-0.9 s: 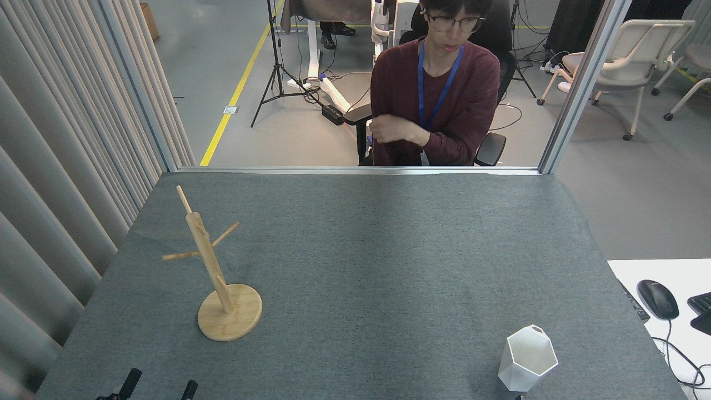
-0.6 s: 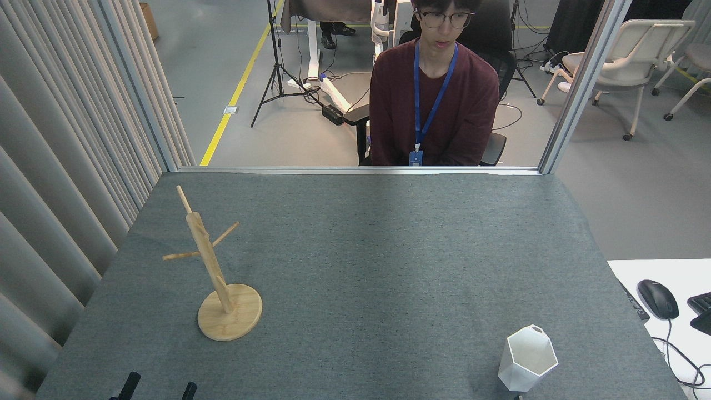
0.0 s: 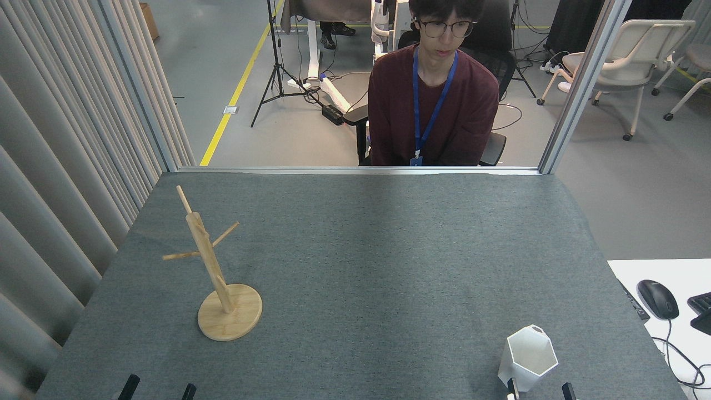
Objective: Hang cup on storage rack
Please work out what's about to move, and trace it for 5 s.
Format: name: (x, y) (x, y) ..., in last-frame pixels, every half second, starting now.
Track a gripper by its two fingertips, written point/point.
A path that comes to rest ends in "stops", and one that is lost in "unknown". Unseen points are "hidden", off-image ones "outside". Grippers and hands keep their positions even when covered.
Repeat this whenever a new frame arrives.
white hexagonal cup: (527, 358) (527, 358) (528, 358) (535, 346) (490, 329) (419, 331) (379, 342) (361, 358) (352, 370) stops
robot's left gripper: (139, 373)/(191, 381) (138, 373)/(190, 380) (136, 373)/(189, 380) (137, 372)/(190, 379) (272, 378)/outside (315, 375)/outside (335, 360)/(377, 395) (335, 359)/(377, 393) (333, 355)/(375, 390) (355, 353)/(367, 362) (356, 349)/(368, 359)
robot's right gripper: (562, 382)/(512, 379) (559, 369)/(510, 367) (555, 362)/(506, 360) (540, 352)/(518, 351) (506, 315)/(482, 316) (419, 329)/(395, 335) (382, 339)/(357, 348) (370, 351)/(345, 363) (360, 366)/(335, 378) (358, 368)/(332, 381) (372, 361)/(316, 389)

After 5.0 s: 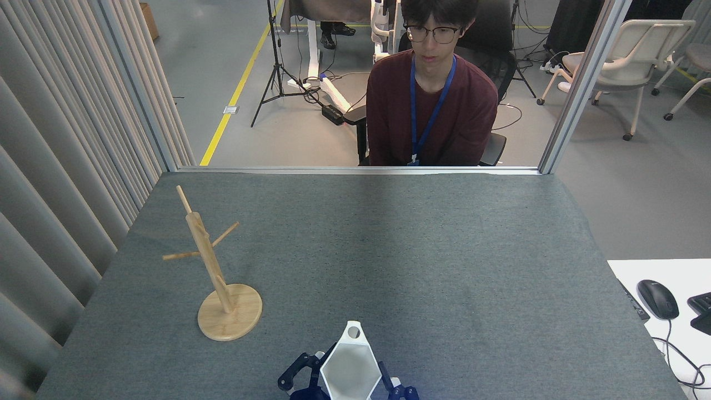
white hexagonal cup: (351, 366) (324, 361) (259, 353) (169, 333) (161, 311) (161, 291) (159, 282) (157, 277) (165, 283) (176, 284) (180, 283)
robot's left gripper: (356, 349)/(368, 359) (348, 345)/(360, 355) (264, 338)/(279, 344) (156, 321)/(172, 323) (154, 297)/(170, 299) (151, 280)/(167, 283) (149, 270)/(165, 273) (151, 266)/(167, 270) (159, 271)/(174, 276) (171, 271)/(185, 277) (164, 270)/(211, 289)
robot's right gripper: (372, 361)/(316, 389) (503, 318)/(452, 308) (528, 380)/(476, 381) (527, 381)/(474, 384) stops

